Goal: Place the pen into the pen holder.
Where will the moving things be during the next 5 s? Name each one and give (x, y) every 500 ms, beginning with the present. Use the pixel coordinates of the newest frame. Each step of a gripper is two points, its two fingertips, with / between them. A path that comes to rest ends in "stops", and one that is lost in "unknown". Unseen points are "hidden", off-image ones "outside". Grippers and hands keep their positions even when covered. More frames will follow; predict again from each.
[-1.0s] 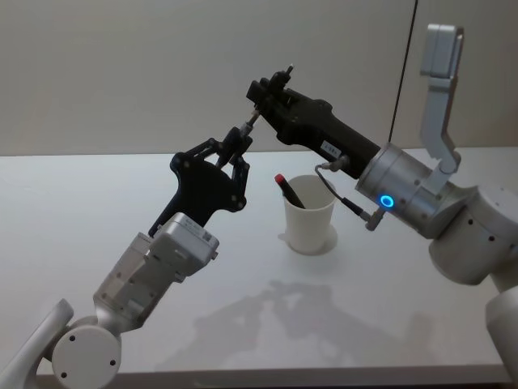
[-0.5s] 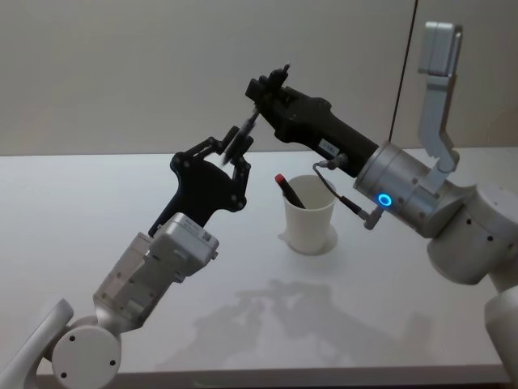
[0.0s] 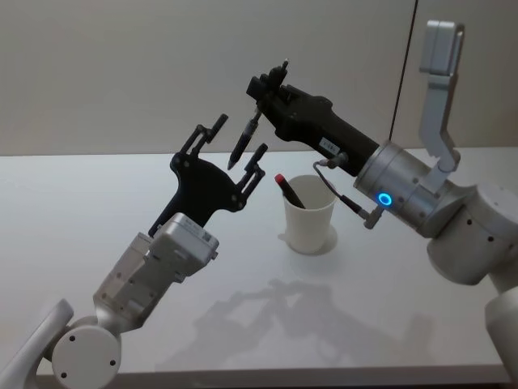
black ballpoint pen: (257, 115) (264, 110) (286, 98) (301, 95) (313, 95) (315, 109) (317, 124) (315, 156) (312, 188) (310, 220) (310, 220)
robot's left gripper: (222, 120)/(255, 145) (210, 113)/(265, 154) stops
robot's right gripper: (253, 83)/(259, 81) (260, 78)/(266, 76) (283, 66)/(290, 65) (304, 61)/(313, 60) (307, 69)/(316, 67) (305, 85)/(314, 82) (307, 101)/(315, 98) (305, 110)/(313, 107) (292, 114)/(320, 106) (283, 115)/(331, 100) (282, 114)/(332, 99)

